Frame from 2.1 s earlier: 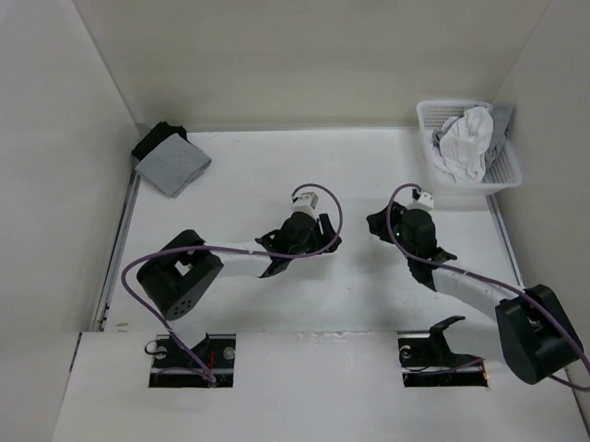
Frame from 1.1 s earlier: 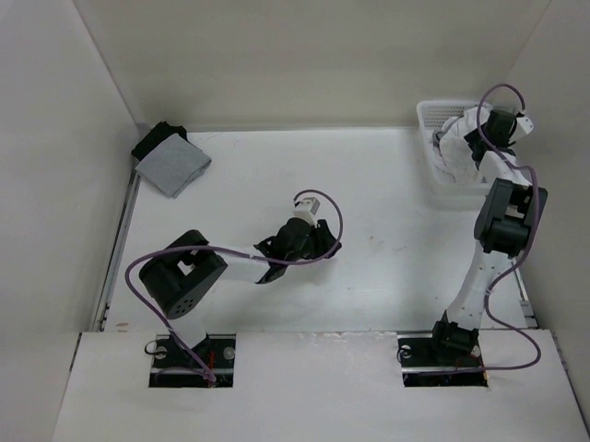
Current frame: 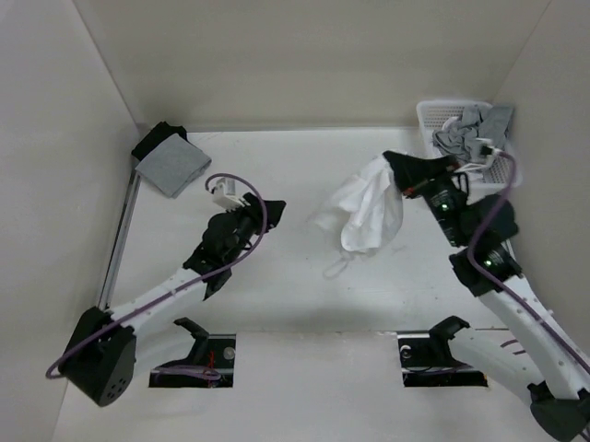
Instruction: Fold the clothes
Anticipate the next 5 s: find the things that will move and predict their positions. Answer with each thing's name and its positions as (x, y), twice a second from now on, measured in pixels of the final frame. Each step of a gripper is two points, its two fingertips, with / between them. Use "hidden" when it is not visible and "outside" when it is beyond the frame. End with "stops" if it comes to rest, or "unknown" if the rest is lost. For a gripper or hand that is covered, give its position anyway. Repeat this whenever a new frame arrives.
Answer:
white tank top: (363, 210) (343, 244) (342, 243) (342, 244) (336, 244) (321, 241) (312, 233) (274, 221) (262, 223) stops
robot's left gripper: (273, 204)/(281, 201) (264, 235)/(272, 232) (301, 258)/(313, 259) (306, 258)/(315, 259) (295, 230)/(297, 230) (258, 195)/(260, 195) (275, 191)/(277, 190) (232, 191)/(234, 189) (226, 205)/(233, 198) (257, 247)/(271, 244) (257, 243)/(266, 242)
robot's right gripper: (381, 152)/(381, 152) (339, 205)/(344, 207) (359, 249)/(369, 253) (356, 258)/(361, 260) (358, 232)/(358, 232) (349, 225)/(349, 225) (351, 218)/(351, 218) (306, 274)/(320, 271) (317, 241)/(329, 242) (310, 211)/(321, 214) (312, 202)/(312, 202)

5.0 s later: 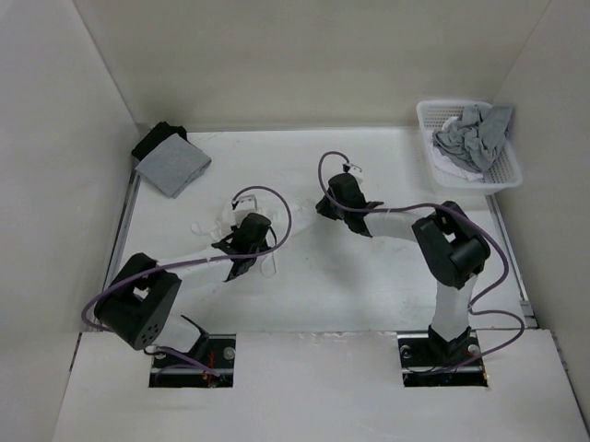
white tank top: (261, 221) (289, 216) (308, 152) (297, 183) (297, 178) (297, 178) (297, 178) (297, 181) (300, 196) stops
robot's left gripper: (259, 238)/(261, 238) (248, 158)/(250, 157) (232, 139)/(233, 138) (221, 249)/(224, 242) (238, 208)/(244, 204) (236, 200)/(244, 197) (233, 204)/(240, 200) (234, 215)/(235, 214) (234, 241)/(240, 236) (236, 235)/(244, 229) (239, 232)/(242, 229)
robot's right gripper: (318, 206)/(318, 206) (331, 147)/(331, 147) (356, 139)/(356, 139) (342, 278)/(349, 279) (343, 245)/(343, 245) (330, 234)/(337, 236) (331, 230)/(335, 232) (340, 236)/(340, 236) (350, 242)/(354, 245) (352, 247)/(358, 250) (347, 243)/(350, 245)

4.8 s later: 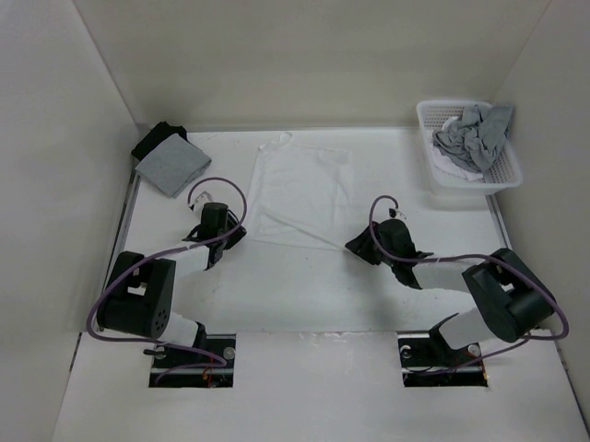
white tank top: (300, 196) (300, 196) (300, 196) (298, 207) (292, 232) (291, 225) (304, 140) (298, 209) (295, 223) (293, 220) (293, 206)
robot's left gripper: (237, 234)/(243, 229) (240, 232)/(242, 230) (241, 233)/(243, 231) (230, 190)/(231, 189) (207, 162)/(208, 161) (220, 149)/(221, 148) (223, 133)/(224, 132) (232, 242)/(234, 241) (228, 251)/(229, 249) (236, 172)/(237, 170) (232, 168)/(238, 158)
robot's right gripper: (347, 245)/(352, 248) (346, 242)/(349, 245) (348, 246)/(348, 246) (365, 205)/(365, 205) (391, 203)/(391, 203) (364, 155)/(364, 155) (371, 134)/(371, 134) (355, 261)/(355, 261) (348, 275)/(348, 275) (353, 183)/(353, 183) (347, 166)/(353, 172)

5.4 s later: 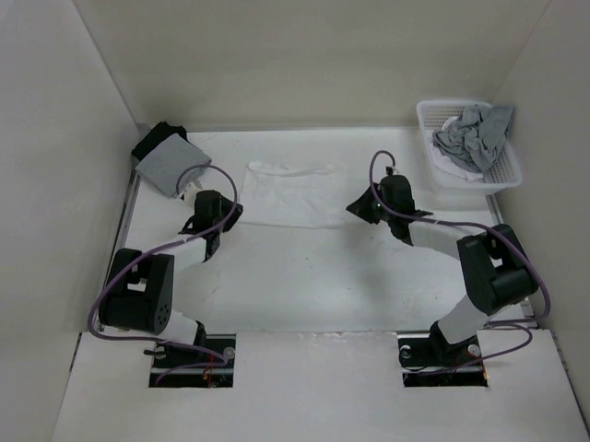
white tank top: (292, 195) (292, 195) (292, 195) (292, 195) (283, 224) (275, 251) (286, 249) (293, 251) (293, 262) stops
robot's left gripper: (234, 212)/(239, 205) (233, 225)/(237, 219) (233, 223)/(236, 218) (235, 221)/(236, 219) (233, 223)/(234, 222) (205, 217)/(206, 216) (229, 223)/(230, 221) (230, 215)/(231, 214) (231, 249)/(232, 247) (228, 275)/(231, 271) (250, 259)/(254, 256)
robot's right gripper: (349, 207)/(349, 207) (347, 225)/(352, 228) (339, 222)/(344, 226) (341, 223)/(341, 223) (344, 224)/(344, 224) (352, 253)/(352, 253) (348, 228)/(348, 228) (348, 217)/(348, 217) (351, 256)/(351, 256) (356, 274)/(359, 276) (354, 266)/(364, 271)

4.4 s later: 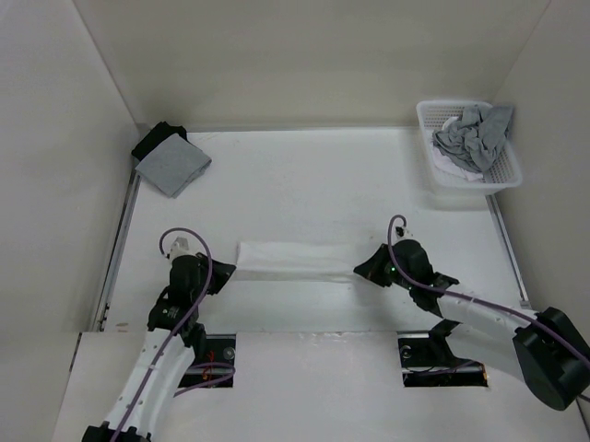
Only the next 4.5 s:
white tank top: (295, 262) (297, 262) (299, 262) (304, 262) (307, 261) (299, 263) stops
robot's left gripper: (231, 268)/(233, 266) (232, 261)/(236, 257) (262, 250)/(266, 247) (274, 243)/(279, 240) (258, 228)/(263, 225) (242, 226)/(246, 222) (244, 235)/(250, 231) (232, 243)/(241, 235) (231, 246)/(241, 239) (235, 249)/(246, 242)
robot's right gripper: (355, 269)/(355, 269) (355, 270)/(364, 275) (351, 266)/(353, 267) (366, 247)/(366, 247) (322, 244)/(322, 244) (268, 262)/(279, 260) (313, 252)/(313, 252) (365, 207)/(373, 210) (363, 212)/(374, 217) (364, 211)/(372, 215)

